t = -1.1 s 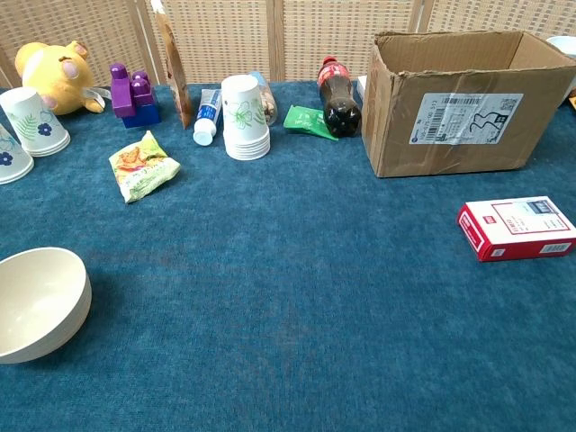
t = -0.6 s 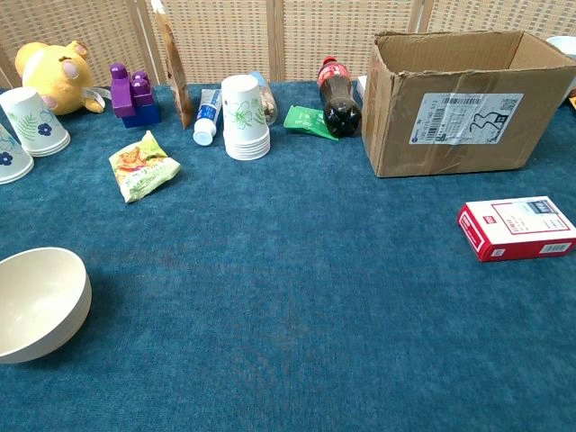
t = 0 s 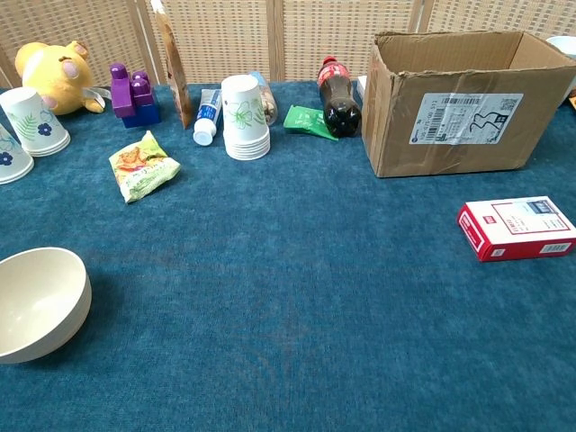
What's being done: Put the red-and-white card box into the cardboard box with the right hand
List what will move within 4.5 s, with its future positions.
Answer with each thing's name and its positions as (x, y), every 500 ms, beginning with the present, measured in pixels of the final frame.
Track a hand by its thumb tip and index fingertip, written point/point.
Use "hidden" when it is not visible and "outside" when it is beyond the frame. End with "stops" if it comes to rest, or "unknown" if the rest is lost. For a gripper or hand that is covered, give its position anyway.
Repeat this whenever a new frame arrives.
red-and-white card box: (517, 229) (517, 229) (517, 229) (520, 217) (525, 128) (493, 4) (470, 6) (463, 48) (453, 102) (453, 102)
right robot hand: outside (570, 247)/(523, 160) (554, 263)/(499, 184) (548, 246)/(503, 191) (559, 160)/(511, 103) (522, 20)/(478, 0) (499, 18)/(463, 0) (506, 25)/(476, 1) (537, 2)/(507, 0) outside

